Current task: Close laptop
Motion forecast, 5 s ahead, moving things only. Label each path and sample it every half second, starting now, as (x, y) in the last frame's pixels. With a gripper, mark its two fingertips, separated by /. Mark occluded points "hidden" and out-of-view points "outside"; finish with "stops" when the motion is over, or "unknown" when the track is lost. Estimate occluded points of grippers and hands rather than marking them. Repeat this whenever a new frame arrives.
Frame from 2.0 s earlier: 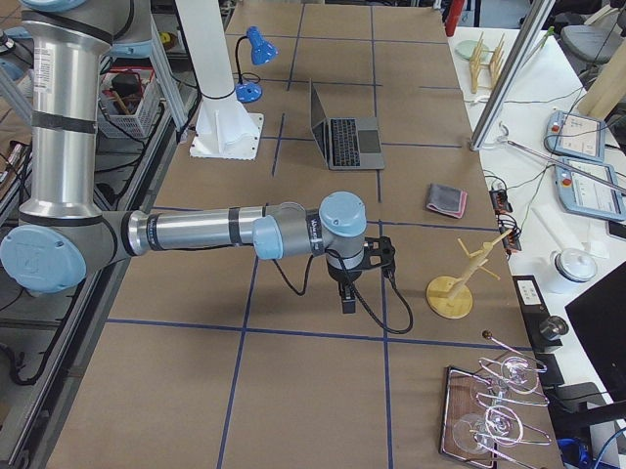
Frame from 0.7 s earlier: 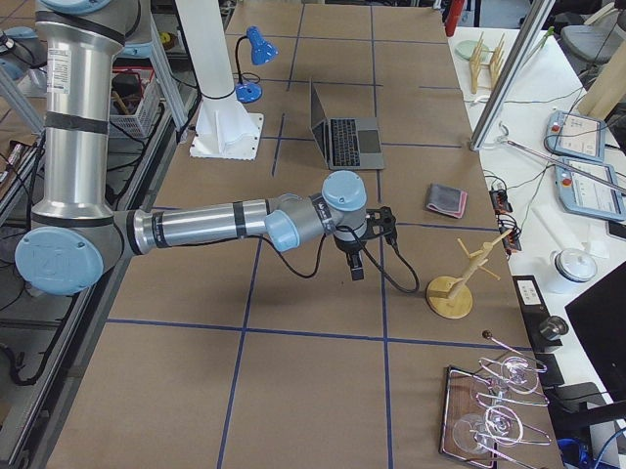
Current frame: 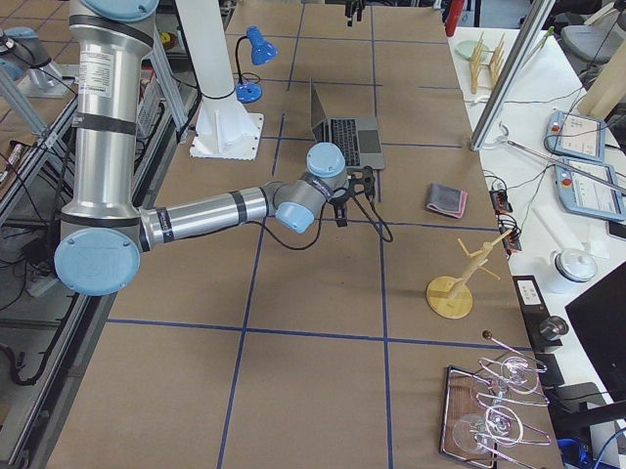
robot's left gripper: (357, 25)/(349, 30) (342, 51)/(334, 53) (322, 72)/(317, 72) (311, 81)/(311, 81) (304, 88)/(303, 88) (306, 89)/(306, 89) (308, 87)/(308, 87) (307, 85)/(307, 85) (310, 86)/(310, 86) (320, 87)/(320, 87) (336, 89)/(336, 89)
robot's right gripper: (341, 193)/(344, 220) (320, 163)/(322, 188) (301, 156)/(301, 172) (288, 154)/(288, 156) (291, 137)/(291, 137) (296, 130)/(296, 130) (303, 130)/(303, 130) (313, 127)/(313, 127) (325, 123)/(325, 123) (336, 125)/(336, 125) (347, 131)/(347, 131)

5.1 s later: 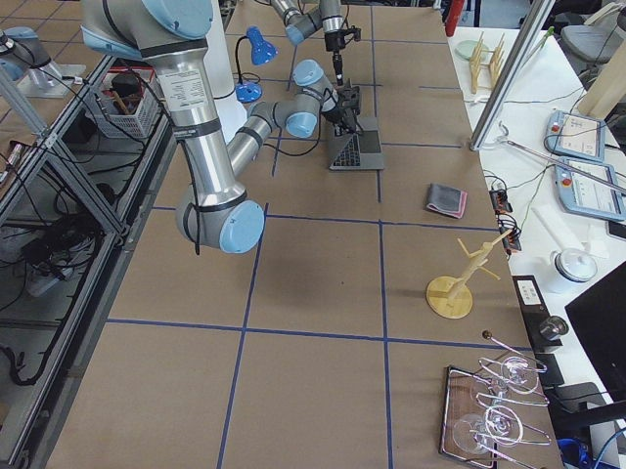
robot's left gripper: (339, 89)/(339, 89) (356, 94)/(356, 94) (369, 105)/(369, 105) (373, 116)/(373, 117) (372, 112)/(373, 113) (372, 87)/(373, 95) (374, 46)/(369, 57) (367, 7)/(362, 15) outside/(347, 2) outside/(336, 2) outside/(337, 1)
robot's right gripper: (349, 132)/(349, 132) (360, 138)/(360, 138) (371, 147)/(371, 147) (378, 155)/(378, 155) (382, 158)/(382, 158) (392, 172)/(391, 180) (400, 210)/(403, 233) (370, 256)/(376, 286) (340, 267)/(341, 300) (337, 274)/(338, 307) (337, 274)/(338, 307)

